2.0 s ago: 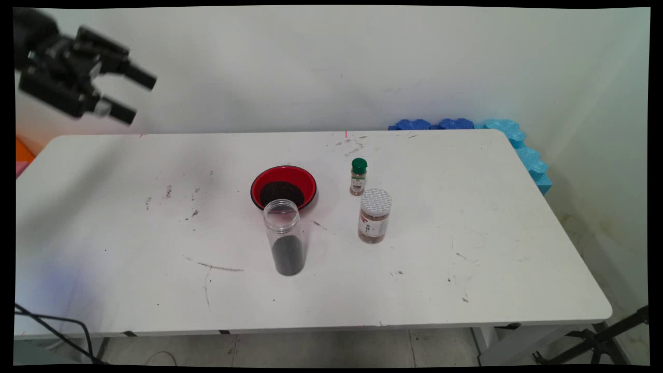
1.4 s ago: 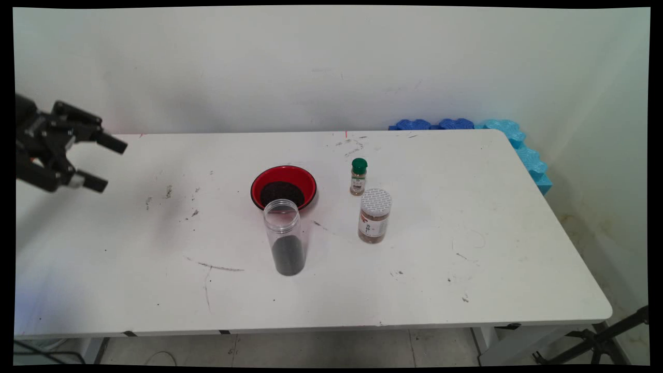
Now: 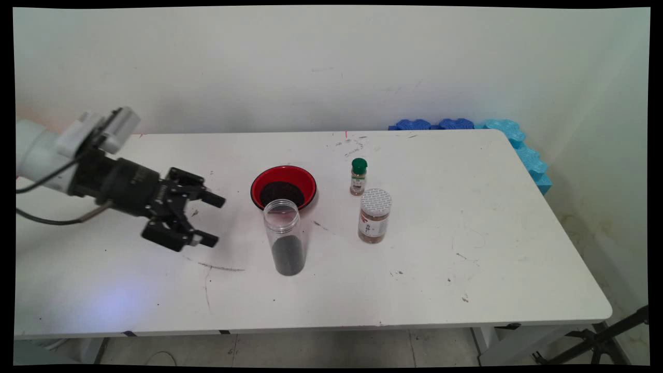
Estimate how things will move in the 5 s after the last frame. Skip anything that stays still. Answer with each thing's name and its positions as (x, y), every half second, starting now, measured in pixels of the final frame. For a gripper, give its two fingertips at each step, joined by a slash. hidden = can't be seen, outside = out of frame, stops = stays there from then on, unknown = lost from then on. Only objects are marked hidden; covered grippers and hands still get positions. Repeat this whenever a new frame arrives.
clear plastic jar with dark grains: (285, 237) (285, 237) (285, 237) (285, 237) (286, 237) (289, 234) (292, 223) (293, 200) (295, 171) (297, 149) (296, 147)
black two-finger gripper: (217, 241)/(224, 203) (244, 245)/(248, 206) (262, 246)/(264, 208) (275, 247)/(276, 209) (283, 244)/(282, 210) (289, 240)/(287, 208) (290, 228)/(287, 193) (290, 201)/(288, 170) (292, 168)/(291, 148) (295, 137)/(292, 128) (296, 128)/(291, 130)

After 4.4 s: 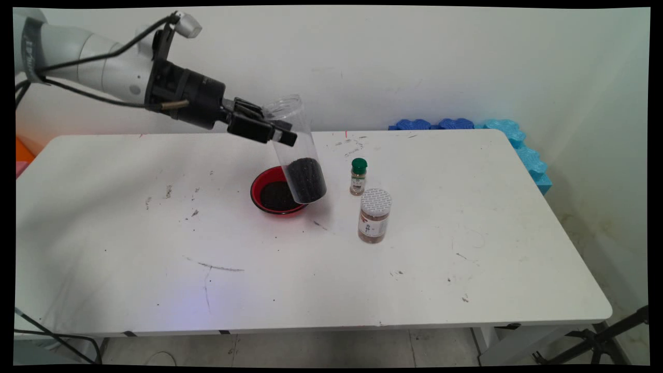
clear plastic jar with dark grains: (296, 150) (297, 146) (294, 152) (294, 157) (299, 162) (304, 165) (308, 164) (310, 164) (310, 163) (312, 160) (313, 155)
black two-finger gripper: (295, 140)/(292, 128) (296, 128)/(292, 128) (294, 130)/(286, 139) (292, 132)/(280, 151) (297, 134)/(283, 158) (301, 136)/(287, 164) (304, 137)/(290, 168) (305, 140)/(293, 171) (304, 141)/(294, 171) (304, 138)/(296, 170) (304, 135)/(298, 167)

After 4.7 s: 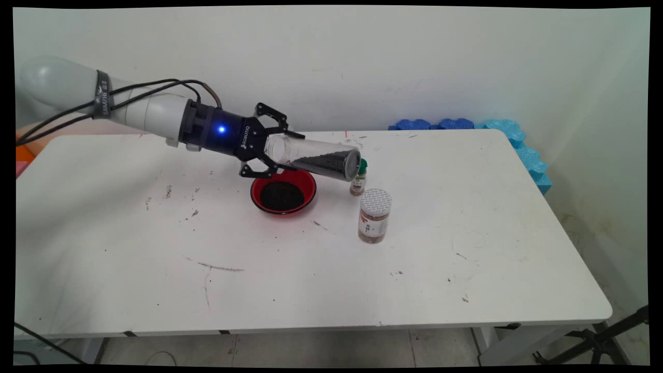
clear plastic jar with dark grains: (313, 159) (314, 154) (315, 149) (316, 145) (317, 142) (319, 139) (319, 137) (319, 136) (319, 136) stops
black two-finger gripper: (305, 137)/(297, 169) (304, 134)/(299, 167) (304, 132)/(300, 165) (304, 130)/(301, 163) (306, 127)/(304, 161) (307, 125)/(305, 159) (307, 124)/(305, 157) (307, 123)/(305, 156) stops

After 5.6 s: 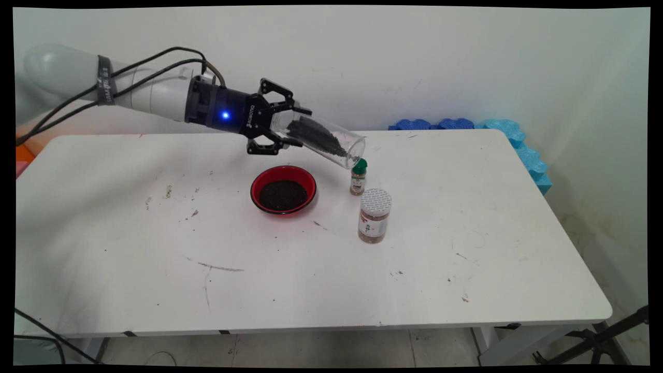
clear plastic jar with dark grains: (319, 138) (319, 134) (318, 125) (316, 123) (313, 125) (310, 124) (307, 123) (295, 149) (281, 178) (272, 205) (274, 223)
black two-finger gripper: (311, 113)/(301, 144) (313, 104)/(300, 134) (313, 97)/(299, 123) (311, 101)/(300, 117) (309, 110)/(303, 113) (306, 116)/(304, 107) (304, 123)/(304, 102) (291, 151)/(291, 124) (277, 182)/(276, 150) (268, 210)/(267, 174) (271, 228)/(269, 192)

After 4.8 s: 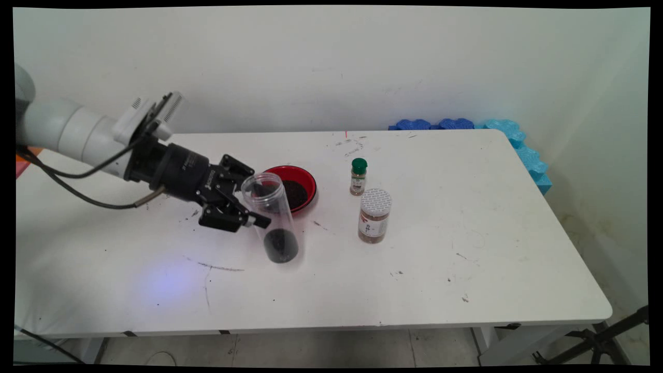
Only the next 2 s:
clear plastic jar with dark grains: (272, 218) (275, 232) (279, 233) (282, 233) (285, 233)
black two-finger gripper: (269, 223)/(267, 187) (274, 236)/(271, 201) (278, 238)/(275, 204) (282, 238)/(278, 207) (285, 238)/(281, 208)

